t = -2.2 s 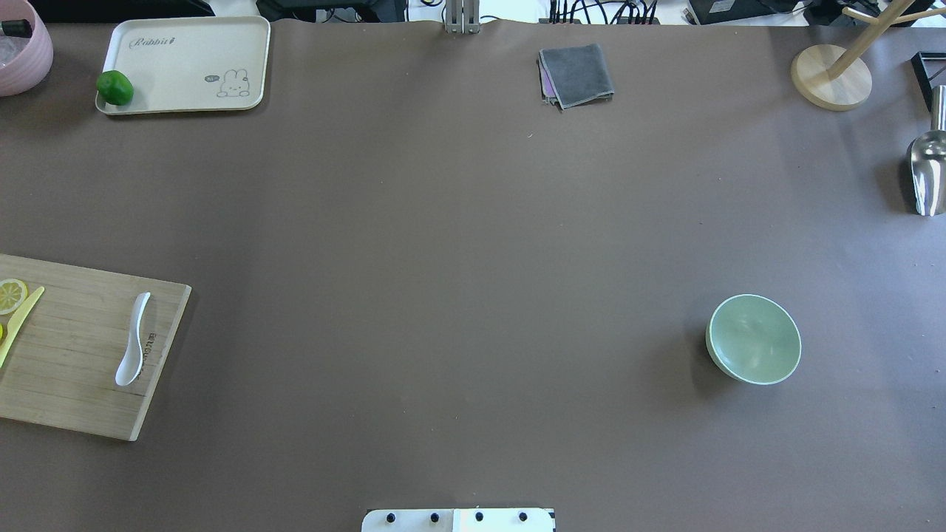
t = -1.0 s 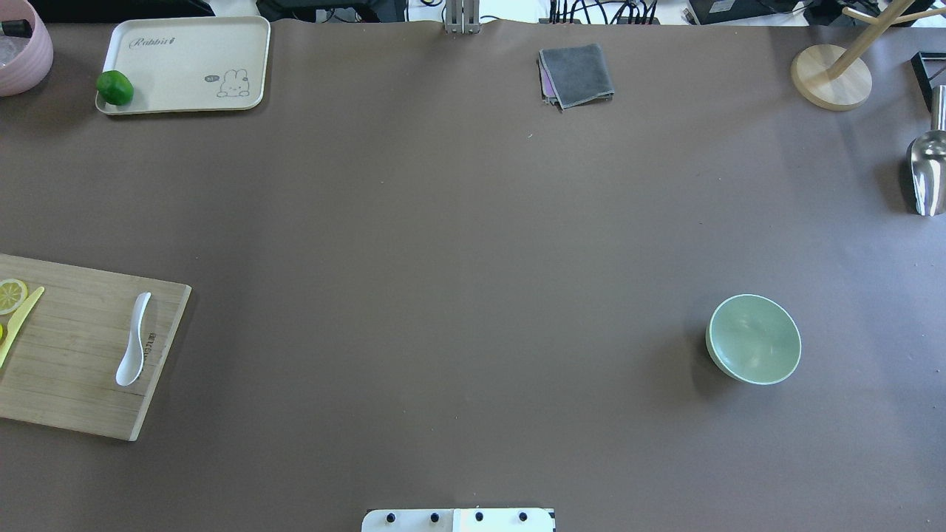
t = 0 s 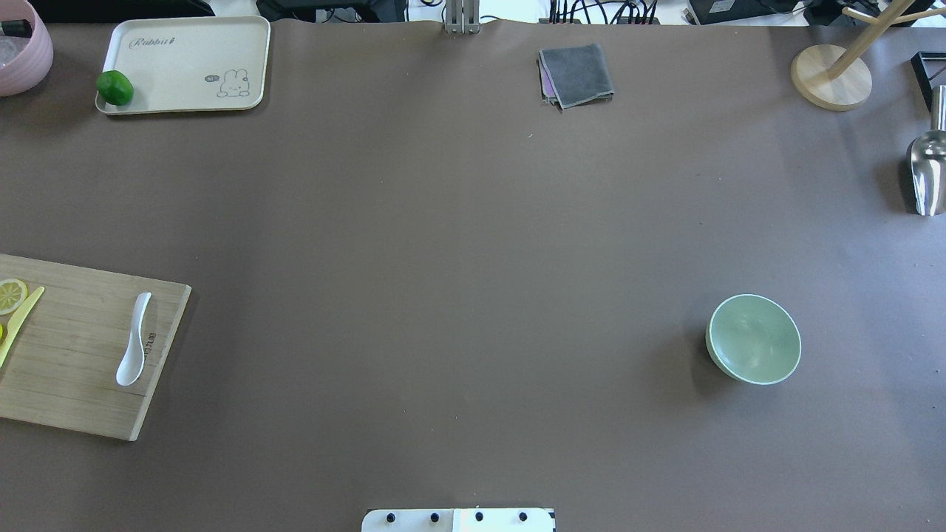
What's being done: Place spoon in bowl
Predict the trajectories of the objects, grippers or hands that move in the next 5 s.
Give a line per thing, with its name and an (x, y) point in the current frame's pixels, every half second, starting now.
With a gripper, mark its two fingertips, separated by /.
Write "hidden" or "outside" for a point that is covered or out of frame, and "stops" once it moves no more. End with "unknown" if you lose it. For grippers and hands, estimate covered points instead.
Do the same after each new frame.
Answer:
robot's left gripper: outside outside outside outside outside outside outside outside outside outside/(2, 114) (4, 130)/(56, 141)
robot's right gripper: outside outside outside outside outside outside outside outside (875, 216)/(922, 212) (785, 242)/(827, 234) (740, 284)/(781, 273)

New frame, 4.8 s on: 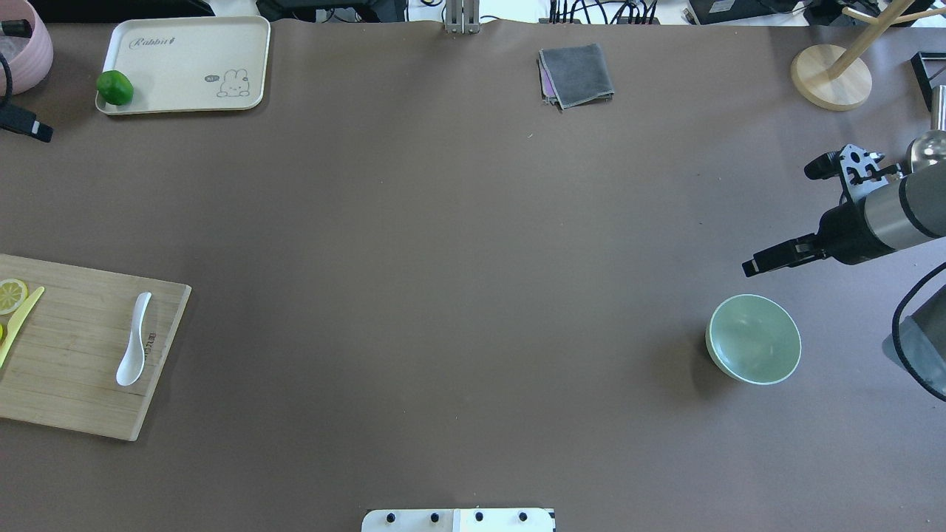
light green bowl: (754, 340) (754, 340) (730, 324) (704, 307) (670, 291) (591, 279) (513, 266) (443, 256) stops
robot's left gripper: outside/(44, 134) (9, 132)/(61, 143) (12, 131)/(62, 142) (13, 130)/(63, 141) (15, 127)/(65, 138) (19, 122)/(69, 134) (19, 121)/(70, 133) (29, 127)/(78, 139) (88, 187)/(138, 192) (97, 255)/(151, 252) (107, 298)/(162, 295)
robot's right gripper: (747, 269)/(789, 259) (742, 303)/(784, 291) (756, 316)/(790, 307) (760, 317)/(764, 315) (692, 278)/(694, 278) (579, 237)/(581, 237) (512, 235)/(514, 235) (482, 253)/(484, 252) (472, 244)/(493, 243) (494, 189)/(546, 193) (565, 161)/(616, 161)

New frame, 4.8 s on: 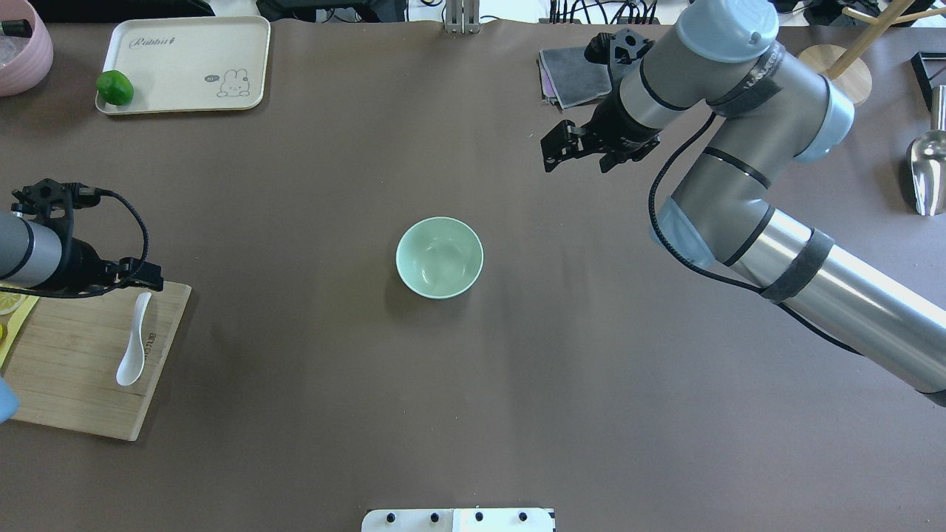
white ceramic spoon: (133, 344) (133, 344) (135, 346) (117, 352) (222, 288) (322, 232) (392, 231) (432, 259) (433, 274) (436, 280) (439, 281)
robot's left gripper: (103, 285)/(158, 282) (115, 310)/(168, 308) (136, 315)/(158, 314) (130, 321)/(133, 321) (203, 266)/(207, 266) (333, 189)/(336, 188) (401, 178)/(404, 177) (441, 227)/(444, 226) (443, 235)/(453, 233) (403, 195)/(454, 187) (329, 141)/(380, 144)
robot's right gripper: (545, 169)/(596, 169) (579, 158)/(629, 157) (581, 158)/(631, 156) (579, 155)/(630, 155) (597, 157)/(647, 156) (655, 145)/(706, 147) (732, 146)/(784, 146) (752, 140)/(805, 141) (770, 131)/(824, 136) (773, 130)/(828, 136) (795, 133)/(850, 141)

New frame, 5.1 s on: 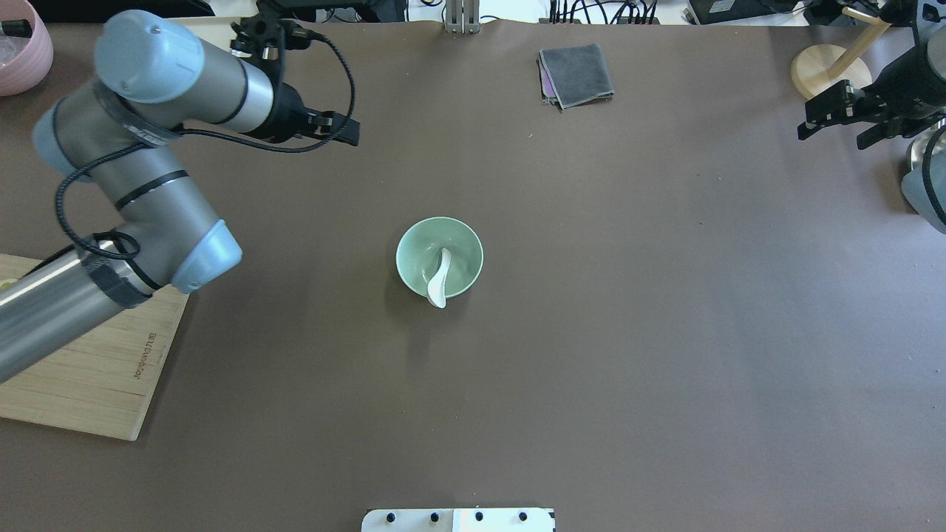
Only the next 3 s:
robot's left gripper: (301, 131)/(352, 139) (103, 71)/(155, 90) outside/(16, 89) outside outside outside outside
robot's right gripper: (802, 135)/(858, 143) (853, 156)/(912, 165) (940, 186)/outside outside outside outside outside

